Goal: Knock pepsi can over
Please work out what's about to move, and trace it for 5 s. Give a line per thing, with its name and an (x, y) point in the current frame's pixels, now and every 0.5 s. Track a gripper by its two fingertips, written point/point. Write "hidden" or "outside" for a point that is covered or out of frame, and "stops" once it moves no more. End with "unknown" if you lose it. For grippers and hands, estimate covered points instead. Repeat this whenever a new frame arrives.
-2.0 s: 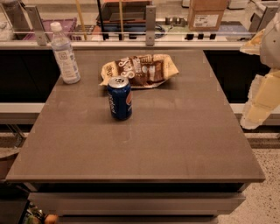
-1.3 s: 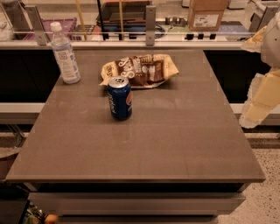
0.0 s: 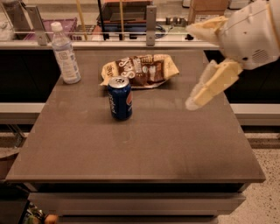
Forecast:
robot gripper with yellow fingers: (189, 106)/(187, 29) (167, 105)/(170, 35) (145, 104)/(153, 42) (131, 100)/(146, 47) (129, 100)/(143, 48) (124, 104)/(136, 55) (117, 109)/(129, 63) (108, 116)/(119, 75) (102, 115)/(112, 85) (100, 112)/(108, 90) (102, 109)/(109, 90)

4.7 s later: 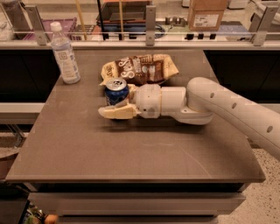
blue pepsi can: (118, 99) (122, 97) (133, 86) (142, 79) (142, 81) (139, 88) (136, 95) (135, 101) (135, 105) stops
robot gripper with yellow fingers: (100, 112)/(107, 91) (104, 108)/(110, 89) (116, 98)/(122, 79) (125, 91)/(129, 74) (126, 95)/(131, 78) (125, 103)/(130, 85) (124, 111)/(129, 92) (124, 118)/(130, 99) (128, 122)/(133, 104) stops

